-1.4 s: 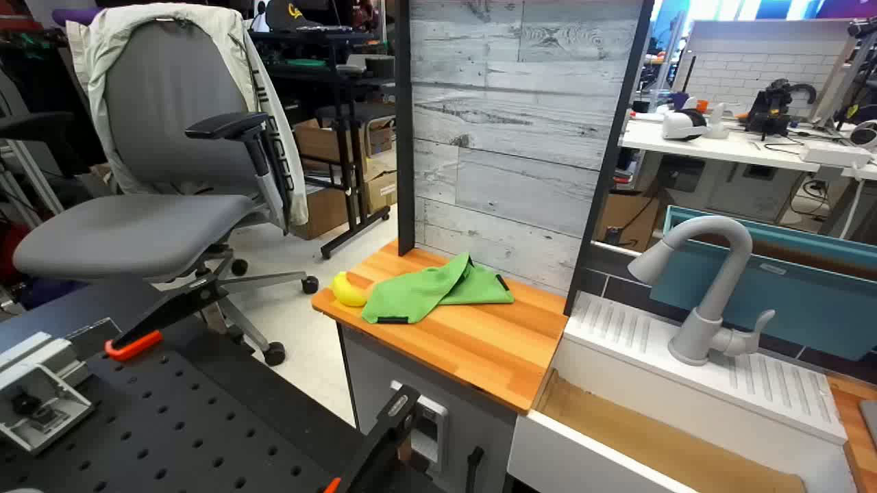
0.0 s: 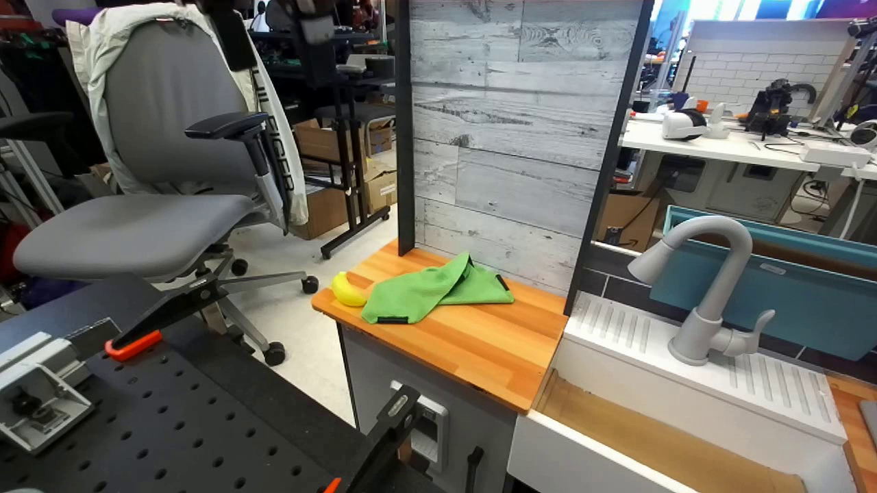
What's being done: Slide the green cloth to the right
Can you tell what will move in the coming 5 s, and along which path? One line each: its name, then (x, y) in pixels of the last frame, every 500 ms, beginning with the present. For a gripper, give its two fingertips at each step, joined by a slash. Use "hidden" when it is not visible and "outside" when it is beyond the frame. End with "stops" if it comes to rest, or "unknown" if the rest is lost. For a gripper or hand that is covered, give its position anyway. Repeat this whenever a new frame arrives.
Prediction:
green cloth: (433, 290) (433, 290) (433, 290) (433, 290) (433, 290) (434, 291) (441, 294) (454, 304) (468, 314) (480, 325) (486, 342)
gripper: (323, 78)/(252, 68) (390, 174)/(340, 145) (420, 221)/(386, 192) (436, 258)/(409, 229) (452, 284)/(425, 257) (466, 294)/(438, 268) (477, 300)/(448, 275) (497, 313)/(466, 287) (512, 335)/(477, 308) (523, 341)/(484, 315) (533, 348)/(488, 325)

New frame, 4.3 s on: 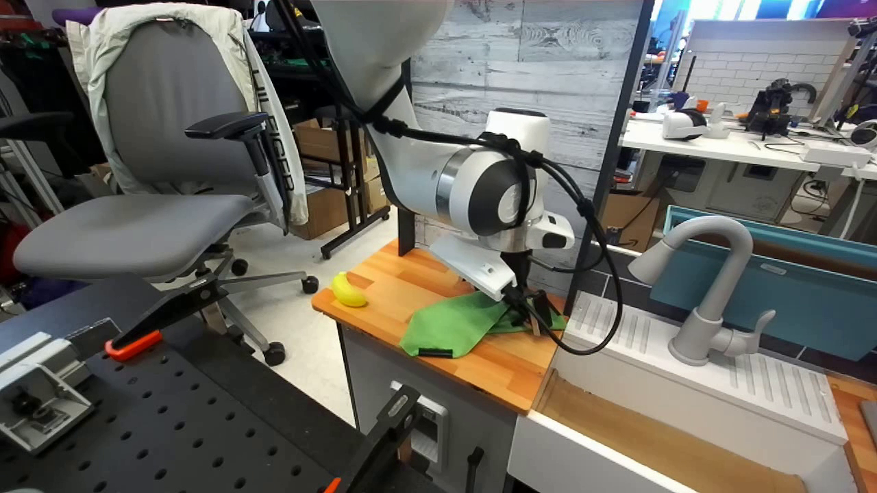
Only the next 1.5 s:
green cloth: (477, 320) (485, 334) (485, 367) (487, 375)
gripper: (519, 338)/(482, 312) (531, 344)/(487, 321) (532, 367)/(481, 345) (506, 344)/(454, 319)

